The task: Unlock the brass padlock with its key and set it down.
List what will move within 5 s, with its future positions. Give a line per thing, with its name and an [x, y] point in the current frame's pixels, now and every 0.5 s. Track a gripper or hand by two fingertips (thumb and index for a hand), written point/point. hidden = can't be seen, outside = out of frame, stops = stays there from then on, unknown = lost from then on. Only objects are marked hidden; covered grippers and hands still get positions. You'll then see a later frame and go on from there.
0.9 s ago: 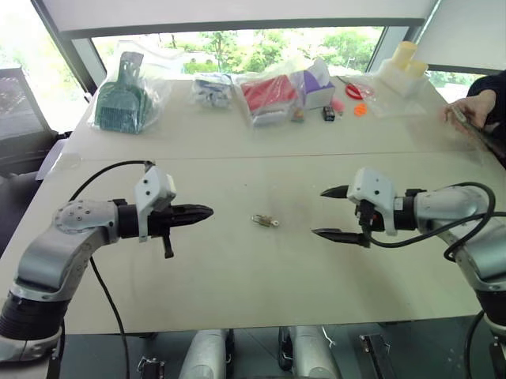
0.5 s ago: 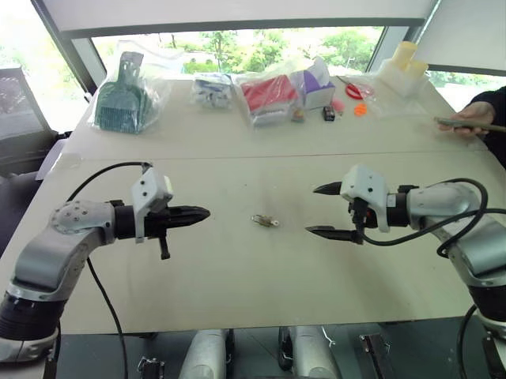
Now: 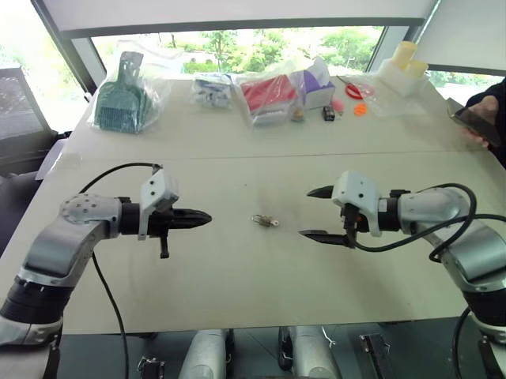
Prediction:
brass padlock: [262, 220] [262, 220] [262, 220] [262, 220] [262, 218] [256, 195] [250, 182] [246, 175] stops
small silver key: [274, 223] [274, 223] [274, 223] [274, 223] [274, 221] [268, 196] [263, 182] [259, 176] stops
left gripper: [212, 217]/[212, 220] [245, 195]/[242, 217] [268, 193]/[261, 225] [270, 209]/[263, 238] [269, 212]/[267, 227] [262, 191]/[262, 201] [256, 178]/[256, 188] [252, 171]/[253, 182] stops
right gripper: [306, 195]/[298, 232] [309, 190]/[298, 227] [315, 192]/[300, 229] [321, 197]/[304, 233] [322, 196]/[306, 233] [302, 173]/[289, 212] [275, 165]/[268, 194] [253, 171]/[254, 177] [253, 173]/[254, 178] [256, 163]/[256, 185] [259, 173]/[261, 179]
human hand: [470, 111]/[459, 123] [476, 110]/[466, 121] [480, 109]/[469, 119] [482, 110]/[471, 120] [480, 109]/[470, 119] [481, 110]/[471, 120] [479, 109]/[468, 118] [477, 109]/[466, 114] stops

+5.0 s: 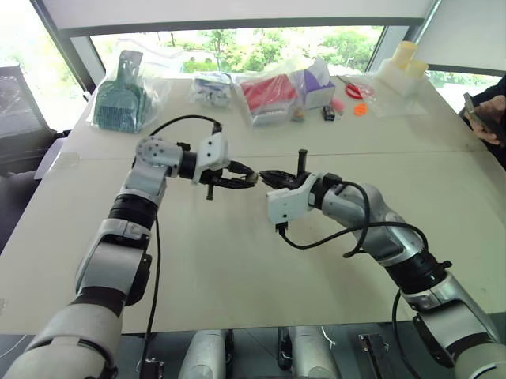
brass padlock: [248, 178] [252, 179] [247, 181] [244, 183] [244, 183] [243, 183] [241, 186] [245, 186] stops
small silver key: [261, 178] [264, 180] [259, 181] [256, 184] [256, 185] [256, 185] [254, 189] hidden hidden hidden hidden
left gripper: [255, 173]/[255, 185] [259, 174]/[259, 185] [254, 175]/[253, 187] [252, 178]/[249, 190] [253, 179]/[248, 191] [253, 178]/[247, 190] [252, 163]/[247, 195] [253, 156]/[248, 195] [243, 175]/[242, 186] [243, 188]/[242, 191] [243, 184]/[242, 187]
right gripper: [259, 173]/[261, 179] [262, 177]/[261, 182] [258, 166]/[260, 189] [253, 170]/[255, 189] [244, 180]/[245, 189] [242, 181]/[243, 188] [240, 185]/[241, 192] [245, 184]/[245, 189] stops

